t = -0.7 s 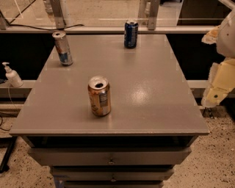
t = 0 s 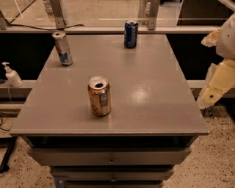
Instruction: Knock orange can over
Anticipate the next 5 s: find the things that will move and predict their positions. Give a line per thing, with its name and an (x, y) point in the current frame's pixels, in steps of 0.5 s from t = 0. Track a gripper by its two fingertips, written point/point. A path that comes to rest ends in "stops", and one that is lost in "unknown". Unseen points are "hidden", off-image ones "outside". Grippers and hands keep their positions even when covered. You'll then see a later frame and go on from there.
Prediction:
orange can: (99, 97) (99, 97) (99, 97) (99, 97) (99, 97) (99, 97) (99, 97) (99, 97) (102, 95) (108, 92) (117, 86)
robot gripper: (201, 106)/(203, 43) (177, 109)/(184, 52) (152, 112)/(165, 61) (129, 114)/(146, 67) (114, 118)/(129, 70) (101, 122)/(115, 74) (91, 125)/(106, 77) (90, 111)/(99, 84) (94, 104)/(98, 87) (101, 101)/(104, 85) (111, 95)/(113, 80)

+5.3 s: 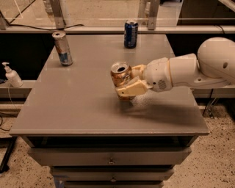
orange can: (123, 81) (130, 78) (137, 79) (143, 81) (145, 83) (143, 86) (141, 88) (140, 91) (138, 94) (135, 87) (134, 84)
robot gripper: (117, 91)/(119, 76) (126, 89)/(127, 75) (134, 91)/(134, 76) (141, 94)/(139, 78) (145, 97)/(142, 81) (144, 99)/(140, 82) (143, 101)/(139, 84) (142, 104)/(138, 86) (141, 107)/(137, 89) (146, 116)/(134, 76) (148, 119)/(133, 72)

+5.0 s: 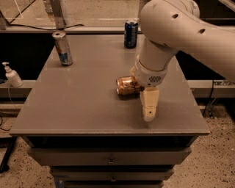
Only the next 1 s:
robot gripper: (148, 119)/(133, 72) (156, 111)/(144, 64) (170, 97)/(164, 53)

